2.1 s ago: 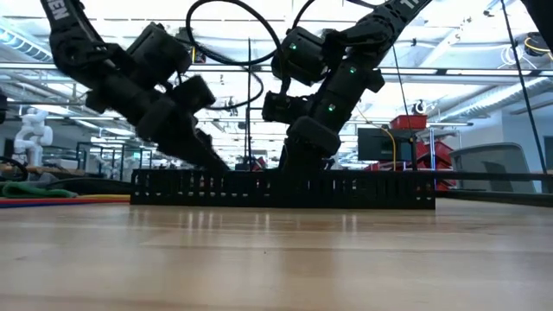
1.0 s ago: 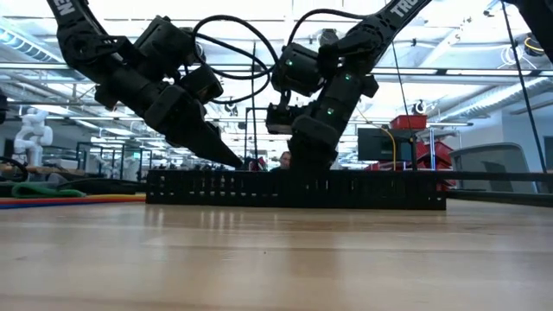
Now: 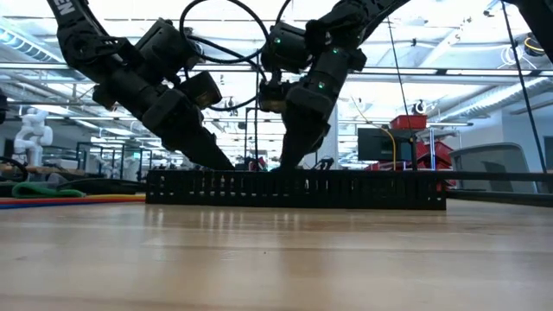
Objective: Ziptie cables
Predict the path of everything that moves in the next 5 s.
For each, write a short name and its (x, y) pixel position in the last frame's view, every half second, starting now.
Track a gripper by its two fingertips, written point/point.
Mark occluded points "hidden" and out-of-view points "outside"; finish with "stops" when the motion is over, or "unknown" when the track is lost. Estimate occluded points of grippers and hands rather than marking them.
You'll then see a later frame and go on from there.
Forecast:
robot's right gripper: (281, 172)/(284, 179) (288, 170)/(290, 176) (287, 170)/(290, 176) (286, 170)/(291, 176) (291, 167)/(295, 172) (291, 164)/(294, 170) (287, 162)/(291, 169) (293, 168)/(297, 176) (292, 169)/(296, 176) (292, 171)/(296, 175) (295, 174)/(298, 178)

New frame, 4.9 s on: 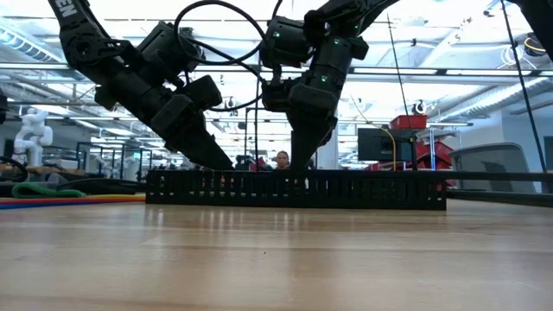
robot's left gripper: (234, 173)/(231, 166) (234, 173)/(231, 167) (248, 154)/(244, 150) (263, 176)/(252, 168) (266, 182)/(259, 177) (259, 187)/(253, 185) (260, 187)/(256, 184) (261, 185)/(258, 182) (264, 181)/(262, 178) stops
robot's right gripper: (292, 171)/(296, 175) (296, 176)/(299, 179) (296, 176)/(299, 179) (295, 176)/(299, 179) (292, 175)/(296, 178) (292, 176)/(296, 178) (292, 176)/(296, 178) (290, 175)/(294, 177) (278, 170)/(283, 173) stops

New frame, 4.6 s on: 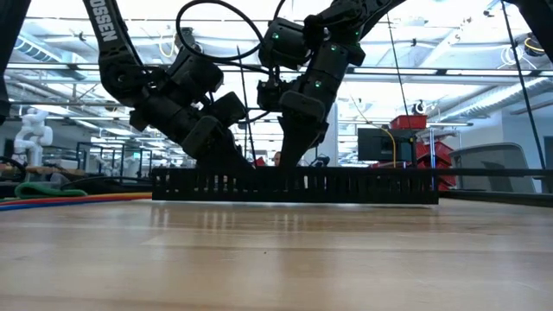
black zip tie: (248, 117) (249, 118) (251, 119) (251, 119) (251, 119) (251, 119) (250, 119) (250, 119) (249, 119) (249, 119) (238, 124)
robot's left gripper: (264, 182)/(262, 180) (264, 183)/(262, 179) (266, 177)/(262, 174) (252, 166)/(240, 161) (249, 170)/(244, 158) (242, 190)/(235, 184) (250, 182)/(243, 181) (253, 187)/(247, 183) stops

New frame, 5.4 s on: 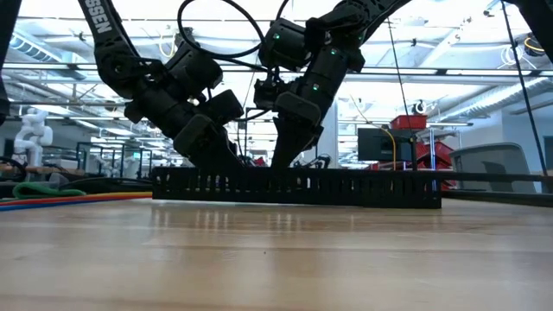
robot's left gripper: (256, 183)/(253, 181) (262, 178)/(260, 172) (254, 176)/(242, 174) (227, 159)/(210, 154) (217, 170)/(203, 163) (218, 169)/(203, 164) (209, 171)/(181, 155) (233, 154)/(222, 151) (248, 171)/(240, 170) (253, 176)/(244, 175) (254, 176)/(246, 173)
robot's right gripper: (269, 172)/(274, 174) (270, 171)/(274, 174) (272, 172)/(276, 175) (275, 174)/(280, 176) stops

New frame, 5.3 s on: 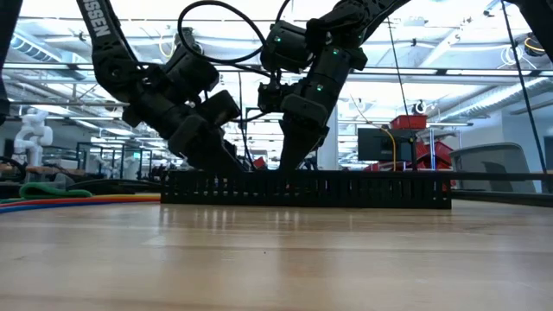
black slotted cable tray: (306, 188) (306, 188) (305, 188) (304, 188) (299, 184) (308, 187) (316, 189) stops
black zip tie: (242, 121) (242, 121) (236, 123) (232, 125) (230, 124) (229, 127) (230, 127) (230, 128) (227, 129) stops
robot's left gripper: (255, 184)/(248, 181) (255, 183)/(249, 181) (255, 183)/(250, 181) (255, 183)/(250, 182) (253, 187)/(249, 182) (259, 150)/(252, 148) (229, 148)/(202, 141) (241, 167)/(221, 165) (250, 174)/(232, 174) (253, 181)/(242, 181) (254, 181)/(246, 180)
robot's right gripper: (279, 176)/(283, 178) (279, 176)/(283, 178) (272, 173)/(276, 175) (270, 173)/(275, 175) (268, 171)/(272, 173) (271, 171)/(275, 174) (288, 178)/(290, 180) (289, 179)/(290, 180) (287, 179)/(289, 180) stops

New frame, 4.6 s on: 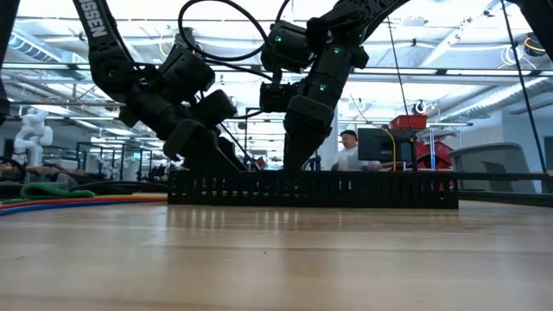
black zip tie: (226, 130) (226, 130) (225, 130) (223, 131) (221, 132) (219, 134) (216, 135) stops
robot's left gripper: (253, 181)/(243, 181) (254, 181)/(247, 180) (252, 183)/(244, 185) (251, 183)/(244, 185) (251, 183)/(245, 185) (251, 183)/(246, 183) (251, 183)/(246, 183) (241, 167)/(230, 168) (231, 167)/(216, 169) (237, 185)/(224, 189) (240, 185)/(233, 188)
robot's right gripper: (284, 178)/(286, 179) (284, 178)/(286, 179) (284, 178)/(286, 179) (284, 178)/(286, 179) (270, 173)/(273, 174) (267, 172)/(271, 173) (268, 171)/(271, 173) (267, 179)/(271, 180) stops

